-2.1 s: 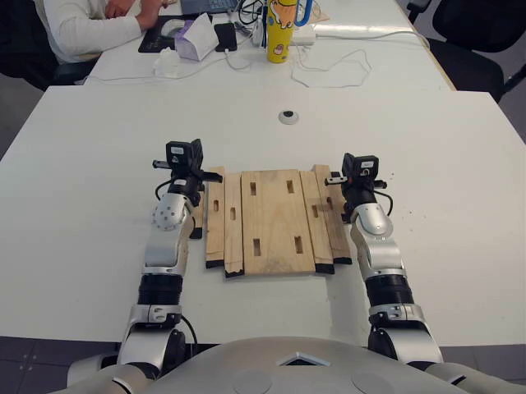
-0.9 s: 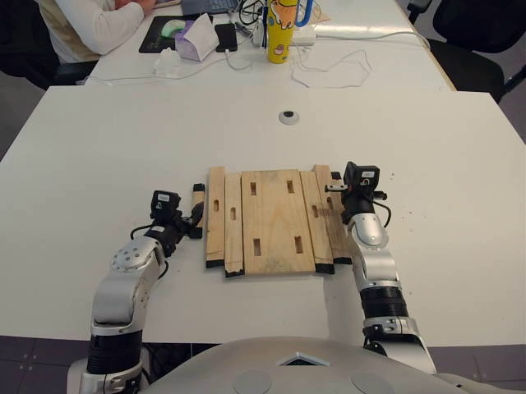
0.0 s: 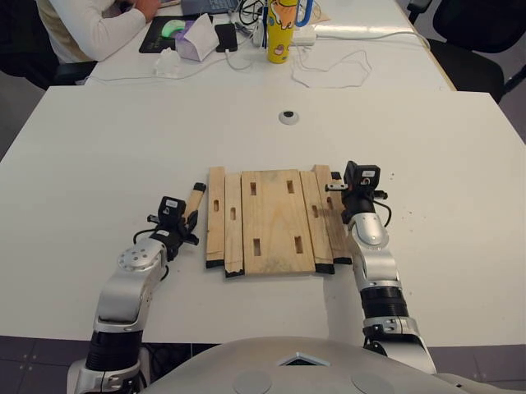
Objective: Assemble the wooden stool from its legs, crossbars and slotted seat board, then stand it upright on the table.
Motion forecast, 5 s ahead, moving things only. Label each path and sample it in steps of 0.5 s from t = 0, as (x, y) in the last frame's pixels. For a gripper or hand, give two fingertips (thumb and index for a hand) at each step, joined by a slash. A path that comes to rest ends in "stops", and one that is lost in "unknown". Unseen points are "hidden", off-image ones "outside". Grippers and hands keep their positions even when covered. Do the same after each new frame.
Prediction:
short wooden crossbar with black ends: (190, 209) (185, 154) (225, 149) (238, 153) (250, 157) (272, 156) (334, 133) (352, 120) (349, 116) (345, 162) (338, 183)
left gripper: (182, 209)/(197, 211) (175, 154)/(192, 158) (216, 149)/(233, 155) (229, 152)/(245, 159) (242, 155)/(257, 163) (250, 159)/(265, 168) (241, 164)/(257, 174) (261, 207)/(267, 212) (272, 261)/(274, 264) (270, 272)/(270, 274) (268, 261)/(269, 263)
right gripper: (348, 162)/(352, 162) (346, 128)/(350, 127) (281, 130)/(286, 128) (275, 131)/(280, 130) (269, 131)/(275, 132) (277, 129)/(284, 130) (343, 112)/(350, 112) (362, 98)/(369, 100) (357, 93)/(364, 95) (347, 139)/(356, 141) (339, 161)/(347, 163)

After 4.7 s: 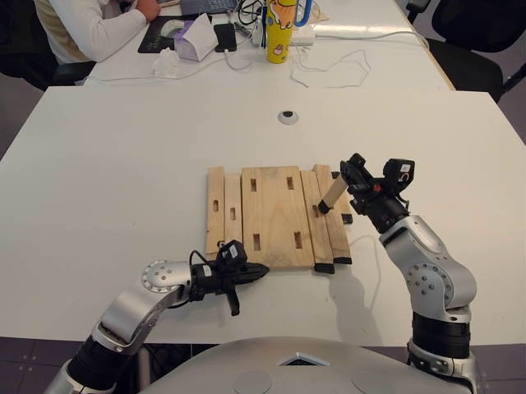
short wooden crossbar with black ends: (340, 185) (336, 182) (340, 192) (340, 194) (339, 195) (338, 195) (338, 194) (337, 193) stops
slotted wooden seat board: (275, 216) (274, 209) stops
long slotted wooden leg: (316, 222) (316, 222) (318, 224) (322, 223) (327, 221) stops
long slotted wooden leg: (332, 213) (332, 213) (333, 213) (338, 213) (343, 212) stops
short wooden crossbar with black ends: (341, 197) (341, 197) (342, 197) (346, 196) (350, 196) stops
left gripper: (269, 268)/(269, 270) (268, 256)/(269, 259) (265, 247)/(265, 249) (262, 236)/(262, 238) (259, 225)/(260, 228) (257, 216)/(258, 219) (259, 215)/(260, 217) stops
right gripper: (341, 163)/(349, 164) (337, 160)/(345, 162) (344, 170)/(353, 171) (344, 172)/(354, 172) (343, 172)/(354, 171) (345, 157)/(357, 155) (367, 81)/(377, 79) (389, 5)/(397, 3) (347, 103)/(352, 102) (390, 32)/(396, 31) (356, 211)/(363, 205)
hand on the left: outside outside outside outside outside (126, 4)/(118, 3) (124, 5)/(117, 3) (123, 5)/(116, 3) (122, 7)/(114, 5) (122, 7)/(114, 7) (119, 12)/(108, 11)

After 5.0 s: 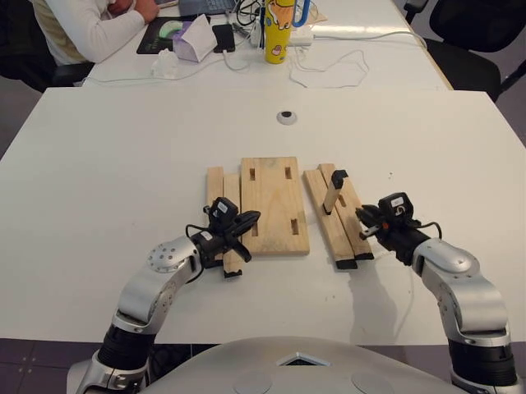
short wooden crossbar with black ends: (334, 192) (334, 193) (330, 193) (327, 190) (326, 156) (316, 118) (303, 114) (292, 129) (294, 138) (287, 136) (225, 133)
slotted wooden seat board: (274, 205) (274, 205) (274, 205) (266, 210) stops
long slotted wooden leg: (330, 219) (330, 219) (327, 219) (326, 212) (327, 184) (312, 144) (292, 138) (278, 152) (275, 153) (269, 151) (210, 156)
left gripper: (260, 212)/(261, 214) (260, 211)/(262, 213) (261, 210)/(262, 213) (261, 210)/(262, 213) (258, 204)/(260, 207) (261, 173)/(266, 173) (251, 151)/(259, 145) (246, 135)/(255, 122) (246, 127)/(252, 117) (242, 126)/(247, 119) (186, 143)/(189, 135)
right gripper: (356, 211)/(363, 205) (331, 224)/(349, 214) (319, 231)/(340, 219) (323, 226)/(342, 213) (322, 197)/(341, 186) (311, 163)/(330, 149) (296, 161)/(314, 142) (285, 176)/(301, 155) (282, 180)/(299, 158) (278, 184)/(298, 158) (288, 189)/(307, 165)

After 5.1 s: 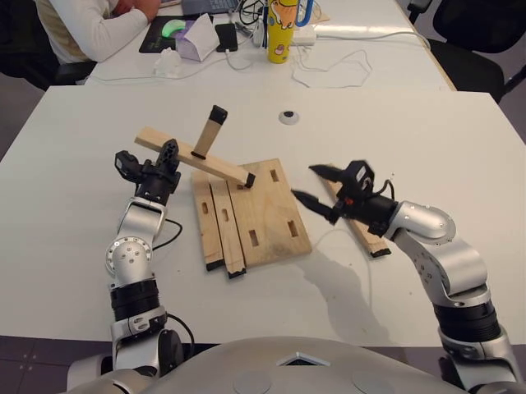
short wooden crossbar with black ends: (210, 132) (194, 116) (182, 111) (184, 110) (186, 109) (189, 110) (191, 110) (197, 113) (208, 122) (208, 129) (208, 136)
slotted wooden seat board: (265, 212) (265, 212) (265, 212) (271, 192) (277, 173) (265, 173) (271, 161) (270, 160) (263, 165) stops
long slotted wooden leg: (196, 157) (184, 144) (178, 141) (179, 140) (180, 140) (183, 140) (184, 141) (187, 142) (193, 149) (190, 155) (188, 161)
left gripper: (173, 148)/(174, 140) (160, 135)/(160, 127) (151, 135)/(151, 127) (152, 135)/(152, 126) (153, 134)/(153, 126) (155, 133)/(156, 125) (157, 133)/(158, 125) (161, 134)/(163, 126) (166, 138)/(171, 131) (164, 144)/(169, 137) (162, 149)/(167, 142)
right gripper: (291, 190)/(309, 167) (296, 219)/(298, 193) (293, 228)/(288, 203) (295, 206)/(296, 194) (298, 183)/(304, 185) (285, 183)/(290, 188) (288, 173)/(291, 181) (287, 172)/(290, 180) (283, 176)/(287, 184) (290, 172)/(300, 179) (298, 168)/(313, 174)

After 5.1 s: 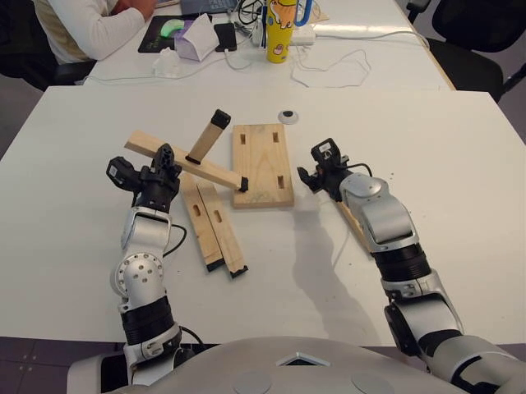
short wooden crossbar with black ends: (208, 137) (212, 134) (214, 130) (222, 132) (224, 133) (233, 139) (242, 144) (250, 148) (252, 151) (250, 153) (246, 152)
long slotted wooden leg: (187, 163) (189, 156) (186, 147) (187, 141) (188, 138) (197, 137) (204, 137) (210, 137) (212, 139) (210, 142) (206, 142)
left gripper: (162, 150)/(167, 144) (164, 144)/(171, 136) (159, 134)/(169, 126) (163, 125)/(176, 117) (163, 121)/(179, 114) (173, 120)/(191, 114) (183, 120)/(202, 115) (192, 120)/(213, 117) (196, 117)/(216, 115) (196, 112)/(214, 112) (192, 108)/(210, 109)
right gripper: (299, 167)/(316, 173) (297, 178)/(315, 179) (284, 201)/(301, 190) (275, 202)/(294, 193) (273, 202)/(293, 194) (274, 197)/(294, 188) (275, 193)/(296, 185) (277, 190)/(298, 182) stops

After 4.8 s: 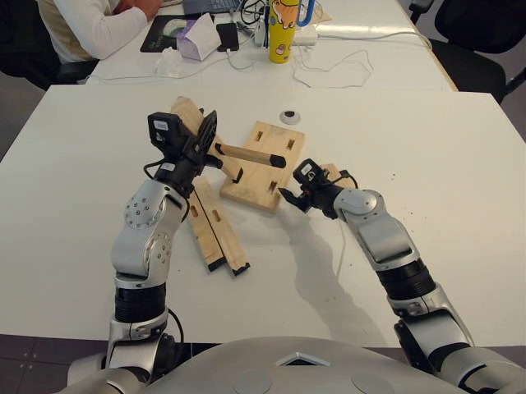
short wooden crossbar with black ends: (250, 155) (240, 148) (243, 149) (249, 154) (253, 159) (255, 160) (258, 161) (260, 162) (259, 163) (255, 161) (256, 160)
long slotted wooden leg: (210, 144) (201, 140) (204, 140) (210, 141) (215, 142) (219, 142) (222, 141) stops
left gripper: (197, 110)/(215, 111) (185, 106)/(201, 105) (189, 106)/(206, 105) (199, 108)/(217, 109) (208, 109)/(226, 112) (212, 109)/(231, 113) (217, 108)/(235, 113) (224, 108)/(241, 114) stops

